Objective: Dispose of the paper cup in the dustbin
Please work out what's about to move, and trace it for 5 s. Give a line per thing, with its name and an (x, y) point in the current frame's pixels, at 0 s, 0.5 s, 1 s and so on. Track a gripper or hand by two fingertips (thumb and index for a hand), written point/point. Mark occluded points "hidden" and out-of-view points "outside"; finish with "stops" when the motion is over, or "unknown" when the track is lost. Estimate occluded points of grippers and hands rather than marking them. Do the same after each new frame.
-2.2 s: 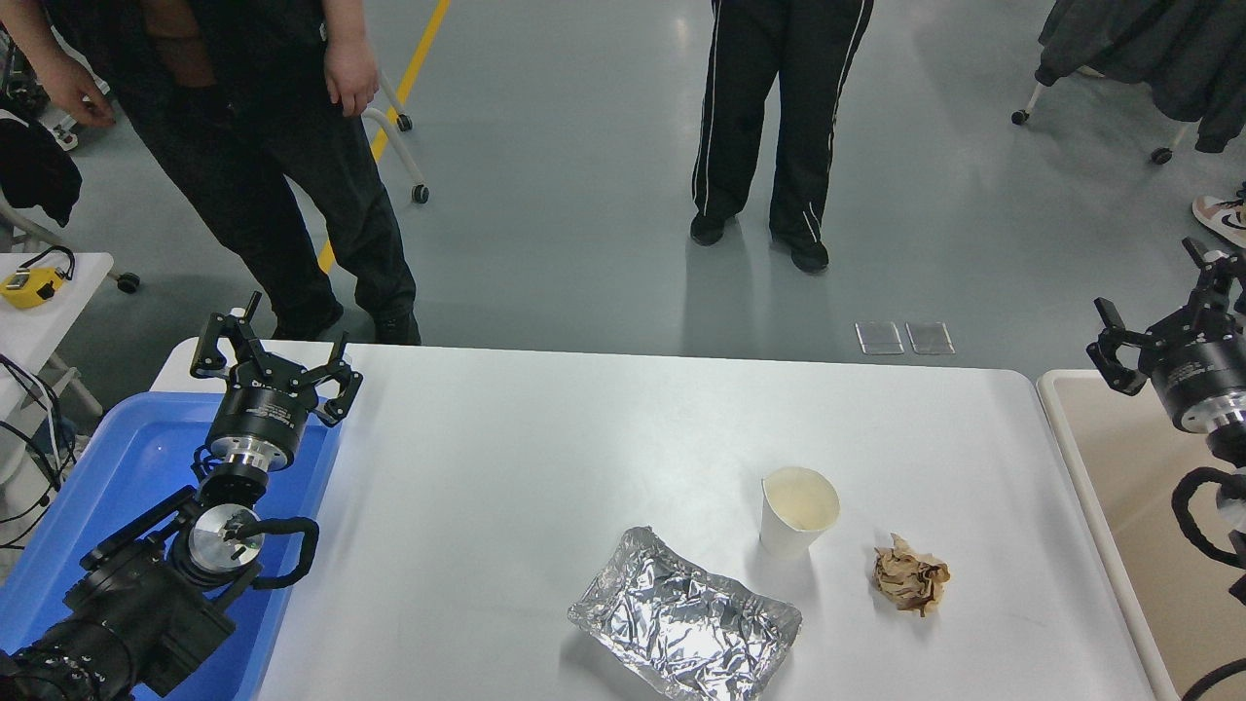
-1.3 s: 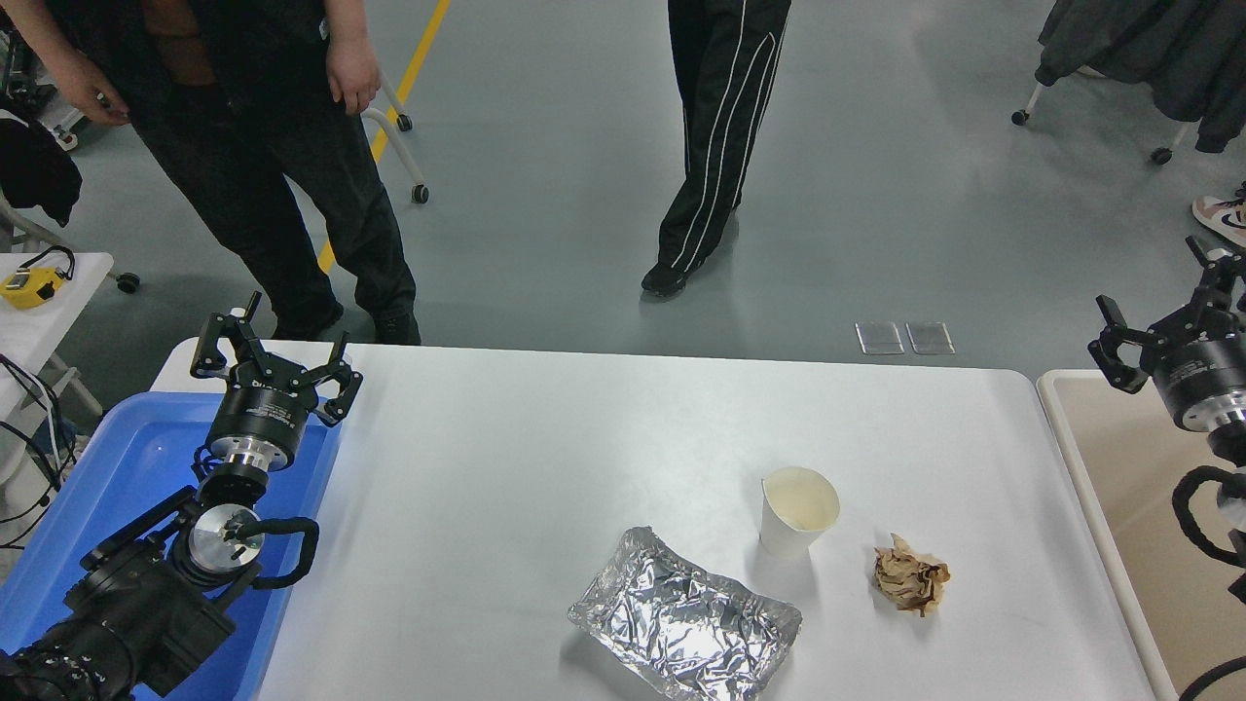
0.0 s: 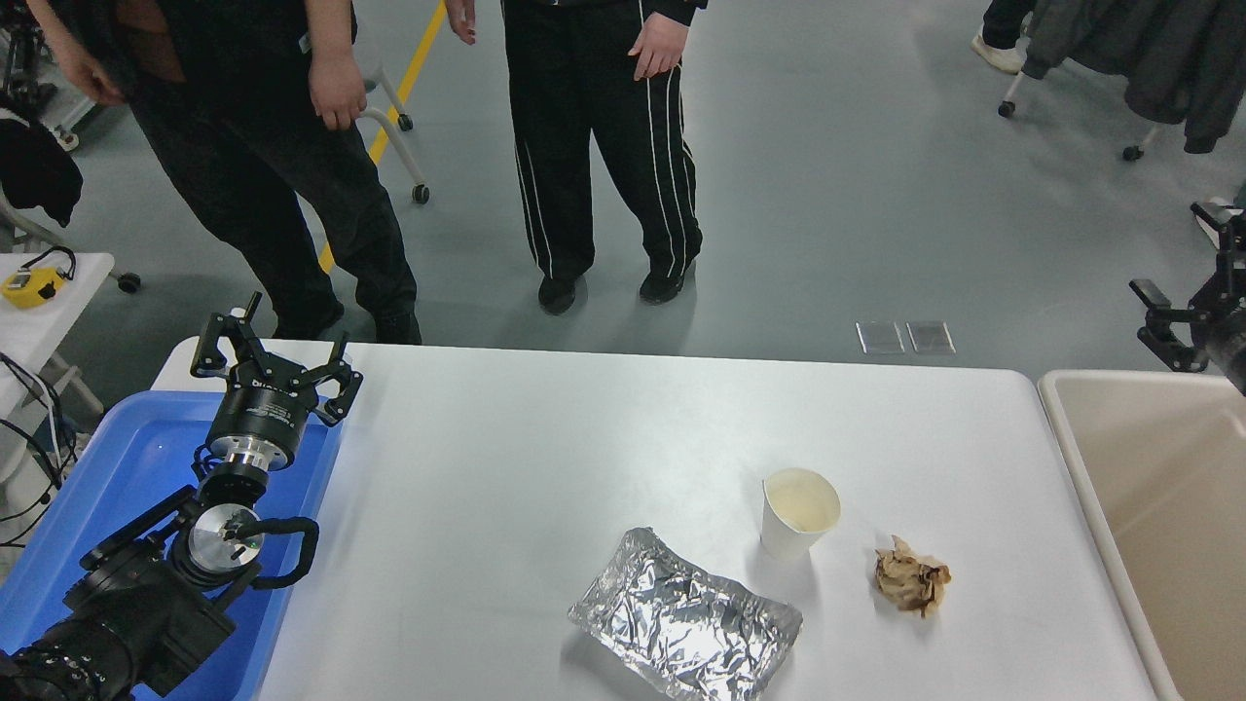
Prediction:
white paper cup: (796, 510) (796, 510) (796, 510) (796, 510) (796, 510) (796, 510) (797, 510) (800, 507) (806, 500) (809, 451) (875, 328)
right gripper: (1135, 282)/(1197, 206) (1106, 294)/(1097, 218) (1014, 286)/(953, 256) (869, 347)/(853, 334) (795, 444)/(785, 434) (792, 487)/(780, 477) (807, 505)/(793, 495) (827, 500)/(813, 486) (833, 496)/(819, 481) (837, 449)/(824, 435) (910, 335)/(899, 324)

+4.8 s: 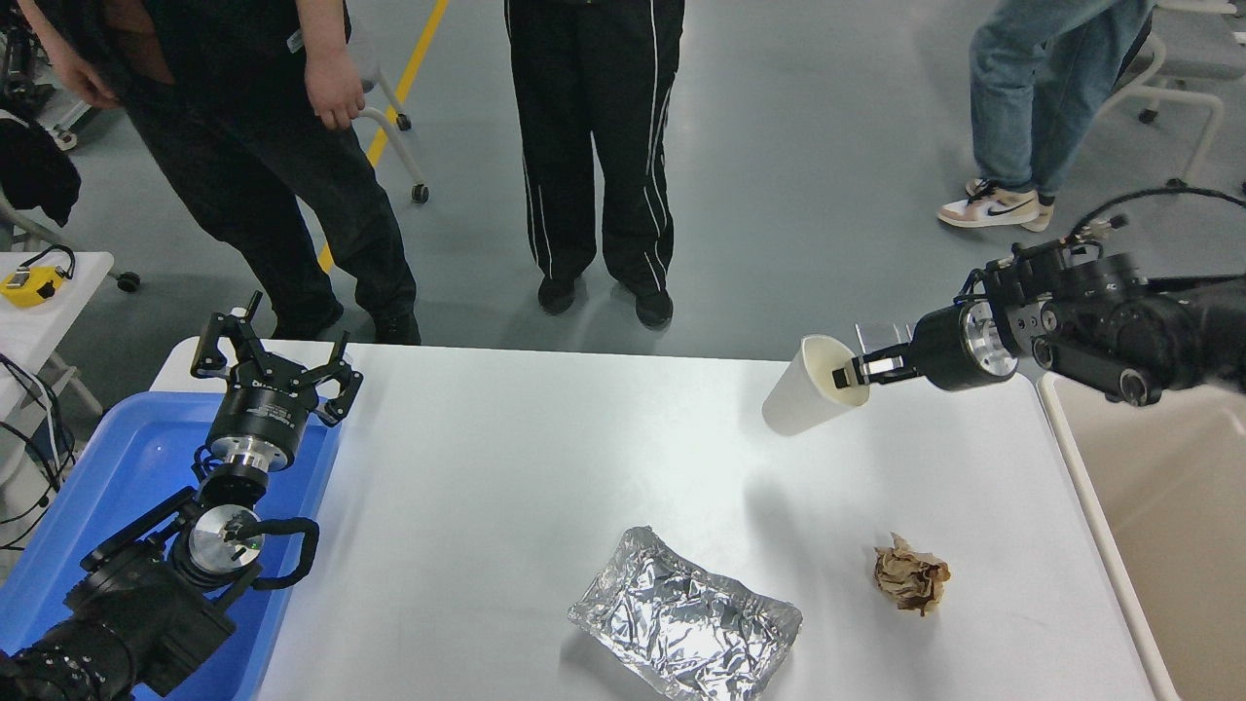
white paper cup: (814, 384) (978, 235) (1164, 305) hidden (1244, 534) (1225, 538) (1186, 574) hidden hidden hidden hidden
right gripper: (847, 384)/(835, 374) (1015, 252)/(1005, 241) outside outside (1223, 524)/(1234, 512) (1204, 525)/(1218, 512) (1198, 502)/(1218, 488) (1209, 452)/(1228, 438) outside outside (1074, 159)/(1145, 58)
human hand on the left: (109, 90)/(109, 107) (124, 103)/(124, 123) (138, 110)/(137, 130) (80, 74)/(71, 93) (81, 24)/(72, 45) (117, 52)/(118, 74) (126, 103)/(129, 122) (119, 104)/(125, 122) (144, 113)/(144, 133) (190, 104)/(192, 123) (246, 96)/(246, 115)
human hand on the right: (315, 111)/(331, 127) (329, 96)/(346, 109) (333, 89)/(349, 102) (351, 84)/(367, 98) (368, 100)/(384, 115) (365, 92)/(380, 107) (319, 59)/(336, 77) (237, 6)/(251, 41) outside outside outside

